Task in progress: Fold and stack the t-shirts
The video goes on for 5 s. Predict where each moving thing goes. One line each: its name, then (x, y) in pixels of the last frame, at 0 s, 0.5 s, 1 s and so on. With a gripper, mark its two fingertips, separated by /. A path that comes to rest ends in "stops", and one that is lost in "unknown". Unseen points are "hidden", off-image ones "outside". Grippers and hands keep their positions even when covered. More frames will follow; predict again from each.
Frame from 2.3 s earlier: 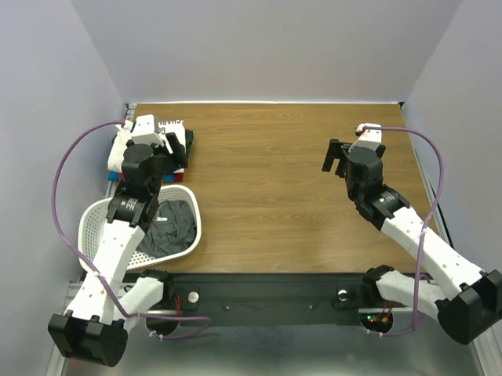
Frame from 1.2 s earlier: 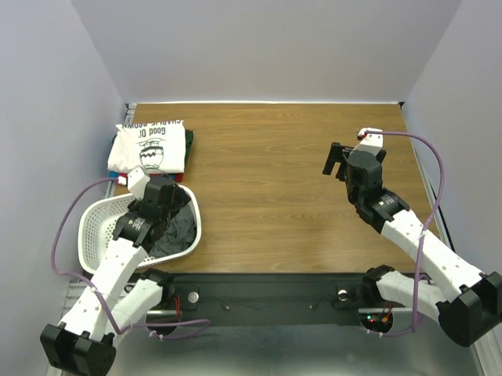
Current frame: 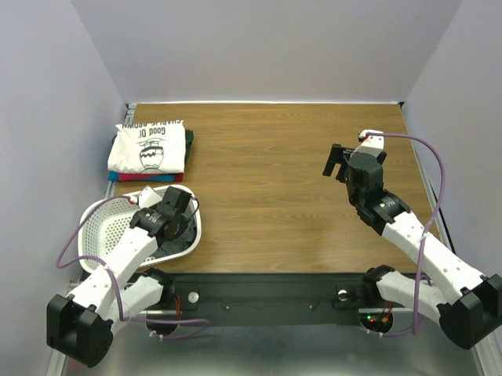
dark grey t-shirt: (166, 228) (167, 208) (191, 151) (263, 143) (268, 183) (268, 183) (268, 183) (295, 171) (304, 166) stops
robot's left gripper: (179, 228)/(180, 228) (174, 182)/(174, 182) (213, 51)/(213, 51) (272, 24)/(275, 26) (236, 152)/(258, 147) (229, 174)/(252, 171) (227, 175)/(251, 172) (221, 168)/(246, 166) (232, 181)/(253, 181) (248, 195)/(263, 195) (263, 197)/(263, 197)
robot's right gripper: (331, 156)/(360, 161) (331, 156)/(360, 161) (331, 156)/(360, 161) (337, 153)/(367, 160) (323, 161)/(351, 165) (293, 187)/(317, 187) (300, 204)/(301, 204) (344, 132)/(353, 135) (333, 162)/(356, 168) (332, 174)/(354, 181) (332, 177)/(354, 183)

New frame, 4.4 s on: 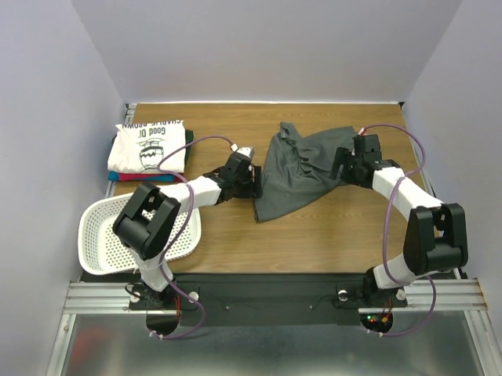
robot's left gripper: (245, 192)/(263, 192) (261, 198)/(261, 198) (267, 188)/(267, 188) (266, 179)/(266, 179) (257, 160)/(257, 160) (233, 150)/(253, 145) (254, 183)/(267, 181) (258, 190)/(269, 189) (267, 192)/(268, 192) (271, 177)/(271, 177) (270, 175)/(270, 175)
robot's right gripper: (332, 175)/(354, 182) (332, 177)/(355, 183) (329, 182)/(348, 188) (337, 178)/(337, 178) (348, 154)/(348, 154) (328, 149)/(347, 154) (333, 163)/(352, 168) (332, 166)/(352, 171) (331, 170)/(351, 175) (323, 188)/(341, 192) (326, 185)/(335, 187)

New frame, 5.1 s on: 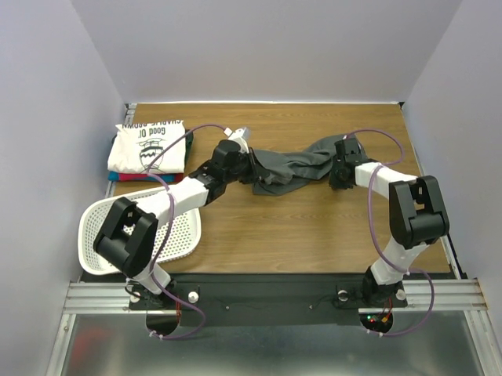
dark grey t-shirt: (307, 165) (284, 164) (279, 158) (289, 148) (293, 157) (283, 176) (278, 159) (295, 108) (321, 137) (311, 126) (302, 115)
robot's left gripper: (268, 172)/(268, 172) (231, 145)/(232, 145) (202, 122)/(202, 122) (205, 99)/(205, 99) (187, 112)/(187, 112) (196, 95)/(197, 95) (228, 79)/(228, 79) (240, 68)/(240, 68) (220, 99)/(220, 99) (245, 85)/(245, 85) (249, 45)/(249, 45)
robot's right gripper: (331, 185)/(332, 186) (351, 152)/(351, 152) (379, 133)/(379, 133) (405, 114)/(405, 114) (432, 107)/(432, 107) (403, 110)/(403, 110) (368, 106)/(368, 106) (383, 96)/(383, 96) (424, 104)/(424, 104) (382, 103)/(382, 103) (377, 78)/(377, 78)

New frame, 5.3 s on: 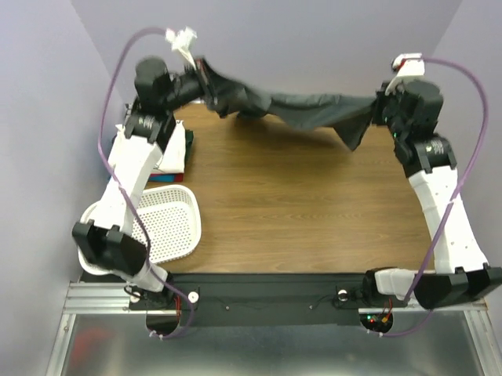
dark grey t-shirt: (296, 108) (284, 151) (286, 165) (289, 170) (289, 170) (292, 165) (294, 159) stops
robot's left gripper: (243, 86)/(243, 86) (240, 200)/(240, 200) (238, 215)/(243, 214) (239, 185)/(255, 182) (265, 177)/(280, 173) (266, 186)/(281, 182) (266, 170)/(282, 166) (253, 179)/(273, 177) (233, 216)/(251, 211) (240, 220)/(256, 215) (247, 220)/(256, 217)
robot's right gripper: (377, 101)/(377, 101) (353, 177)/(353, 177) (355, 187)/(361, 189) (351, 170)/(375, 176) (335, 165)/(353, 170) (337, 151)/(354, 156) (336, 139)/(354, 144) (348, 132)/(370, 138) (344, 166)/(364, 173) stops

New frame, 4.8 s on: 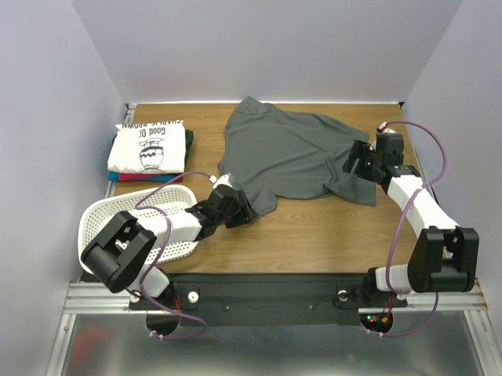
robot's left gripper: (245, 219)/(258, 215) (251, 219)/(251, 219) (250, 215)/(250, 215) (249, 215)/(249, 215) (247, 214)/(247, 214) (247, 215)/(247, 215) (244, 216)/(244, 216) (244, 208)/(244, 208) (251, 177)/(251, 177) (247, 162)/(247, 162) (247, 156)/(247, 156)
robot's right gripper: (344, 166)/(364, 173) (345, 177)/(366, 187) (356, 190)/(377, 204) (362, 198)/(380, 212) (370, 198)/(378, 204) (374, 200)/(374, 200) (375, 200)/(375, 200) (375, 194)/(375, 194) (372, 176)/(372, 176) (369, 165)/(369, 165) (367, 160)/(367, 160)

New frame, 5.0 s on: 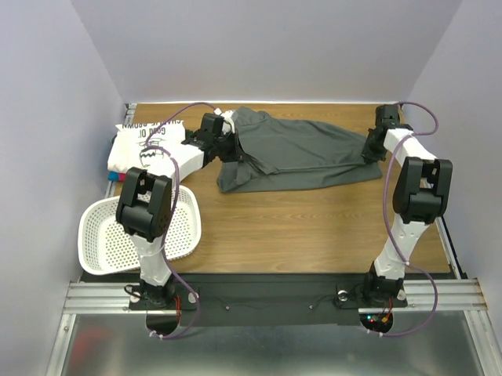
robot's left gripper: (247, 157)/(247, 157) (231, 142)/(248, 137) (247, 178)/(263, 174) (244, 183)/(260, 179) (238, 184)/(255, 180) (233, 186)/(250, 183) (229, 181)/(247, 177) (224, 182)/(243, 177) (223, 181)/(241, 176) stops
robot's right gripper: (368, 160)/(368, 160) (358, 153)/(372, 158) (351, 161)/(367, 166) (349, 168)/(364, 172) (349, 177)/(364, 182) (326, 176)/(342, 179) (275, 161)/(289, 160) (257, 162)/(270, 159) (254, 170)/(265, 167) (261, 167)/(264, 165) (266, 158)/(277, 156)

